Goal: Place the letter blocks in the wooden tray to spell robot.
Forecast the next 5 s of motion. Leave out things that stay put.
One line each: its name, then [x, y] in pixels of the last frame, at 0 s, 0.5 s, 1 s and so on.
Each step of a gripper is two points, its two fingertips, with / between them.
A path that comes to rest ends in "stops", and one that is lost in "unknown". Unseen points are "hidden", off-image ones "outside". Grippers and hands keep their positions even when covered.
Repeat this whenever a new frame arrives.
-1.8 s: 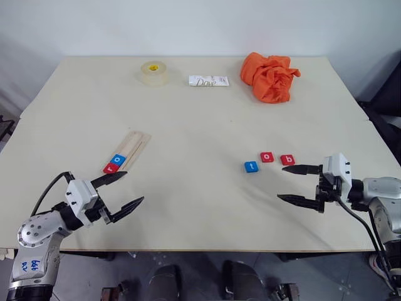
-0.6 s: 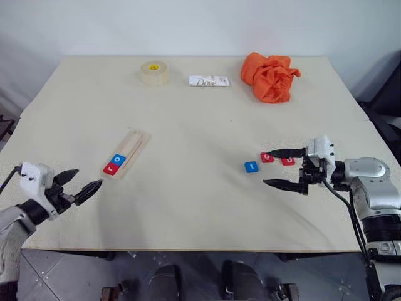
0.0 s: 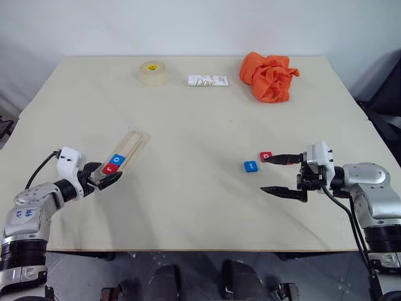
wooden tray: [126, 155] [127, 155] [126, 156] [127, 158] [145, 169] [197, 174] [222, 188] [224, 190] stops
red letter r block: [110, 169] [111, 168] [112, 171] [112, 172] [128, 181] [172, 175] [197, 186] stops
blue letter o block: [117, 160] [118, 159] [118, 162] [119, 163] [137, 174] [185, 173] [210, 186] [211, 188] stops
left gripper: [102, 163]/[122, 172] [109, 160]/[129, 169] [110, 163]/[130, 171] [111, 165]/[129, 172] [128, 171]/[143, 185] [179, 164]/[182, 187] [205, 176]/[205, 199] [192, 163]/[193, 190] [178, 162]/[179, 192] [169, 170]/[168, 201] [170, 170]/[170, 202]
right gripper: [264, 159]/[260, 188] [264, 157]/[259, 186] [263, 156]/[259, 184] [262, 154]/[259, 183] [263, 153]/[258, 181] [276, 174]/[274, 204] [291, 181]/[284, 211] [295, 172]/[283, 198] [303, 164]/[283, 182] [312, 162]/[286, 171] [309, 163]/[284, 170]

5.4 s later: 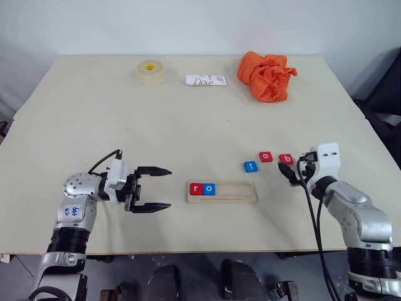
red letter b block: [286, 159] [286, 159] [287, 167] [284, 180] [282, 184] [279, 180] [275, 175] [257, 174] [224, 182] [221, 187] [220, 188]
left gripper: [172, 173]/[172, 205] [171, 176]/[170, 209] [169, 175]/[169, 207] [170, 172]/[170, 203] [171, 172]/[171, 203] [171, 173]/[172, 204] [170, 174]/[171, 206] [168, 175]/[170, 207] [164, 176]/[167, 208] stops
right gripper: [300, 157]/[278, 162] [295, 156]/[279, 160] [294, 165]/[280, 168] [292, 178]/[274, 179] [290, 168]/[270, 179] [286, 161]/[270, 178] [278, 163]/[270, 178] [256, 167]/[254, 181] [224, 174]/[221, 188] [221, 179]/[219, 194] [241, 175]/[234, 191]

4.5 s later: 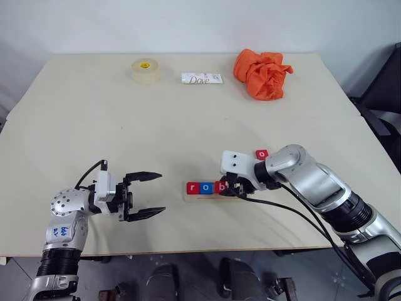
red letter o block: [262, 155] [262, 155] [262, 155] [262, 155] [262, 155] [261, 155] [260, 154] [258, 154] [265, 153] [270, 169] [270, 181]
right gripper: [221, 179]/[219, 194] [241, 175]/[234, 191] [261, 171]/[249, 189] [283, 167]/[266, 185] [300, 167]/[279, 181] [290, 156]/[267, 167] [271, 141]/[249, 148] [266, 146]/[248, 154] [271, 147]/[258, 154] [277, 164]/[263, 169] [278, 171]/[264, 184]

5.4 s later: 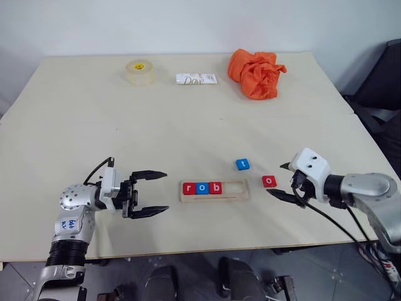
red letter o block: [269, 181] [271, 182] [251, 183] [232, 185] [230, 185] stops
blue letter t block: [243, 164] [244, 164] hidden hidden hidden hidden [245, 164] [246, 165] [249, 166] [257, 172] [265, 179]
right gripper: [279, 166]/[266, 189] [268, 173]/[266, 190] [249, 176]/[247, 189] [231, 177]/[229, 191] [228, 178]/[226, 192] [227, 174]/[225, 192] [242, 165]/[237, 191] [278, 170]/[261, 188] [254, 158]/[236, 167] [263, 165]/[243, 174] [271, 172]/[251, 180]

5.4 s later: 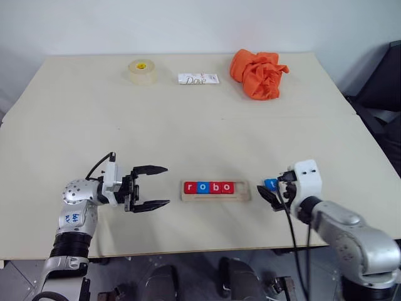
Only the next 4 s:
blue letter t block: [271, 184] [271, 184] [268, 182] [256, 181] [241, 184] [240, 185] stops
left gripper: [168, 170]/[170, 201] [167, 177]/[170, 208] [164, 181]/[169, 213] [164, 180]/[170, 212] [166, 176]/[172, 208] [165, 177]/[171, 209] [165, 177]/[171, 209] [155, 175]/[163, 206] [142, 174]/[152, 203]
right gripper: [278, 178]/[257, 186] [277, 171]/[267, 193] [268, 171]/[266, 192] [255, 174]/[253, 187] [240, 175]/[238, 192] [238, 175]/[237, 195] [236, 174]/[235, 199] [256, 173]/[256, 200] [280, 173]/[282, 203]

